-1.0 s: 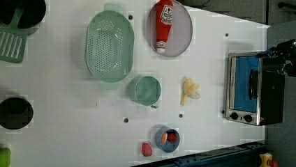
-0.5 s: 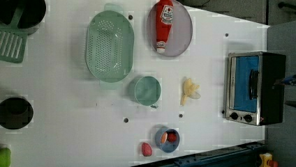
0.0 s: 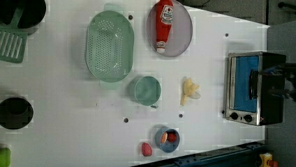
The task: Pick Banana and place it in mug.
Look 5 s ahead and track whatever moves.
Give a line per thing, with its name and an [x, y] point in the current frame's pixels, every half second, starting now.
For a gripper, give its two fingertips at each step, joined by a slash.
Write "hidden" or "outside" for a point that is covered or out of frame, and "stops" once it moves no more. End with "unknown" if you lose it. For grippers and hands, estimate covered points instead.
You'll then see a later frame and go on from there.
peeled yellow toy banana: [190, 90] [190, 90] [190, 90] [192, 89] [194, 88] [207, 76] [238, 75] [214, 87] [191, 97] [172, 99] [156, 98]
black robot gripper: [259, 72]/[268, 92] [213, 80]/[227, 89] [193, 84]/[208, 88] [190, 87]/[200, 89] [187, 90]/[192, 90] [198, 79]/[203, 80] [227, 78]/[231, 79] [202, 90]/[207, 91] [178, 100]/[183, 102] [162, 102]/[167, 103] [151, 99]/[157, 100]

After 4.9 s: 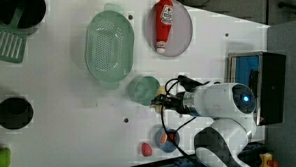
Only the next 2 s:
peeled yellow toy banana: [160, 99] [143, 94] stops
black robot gripper: [151, 102]/[157, 102] [152, 89]/[162, 93] [191, 74]/[209, 89] outside outside

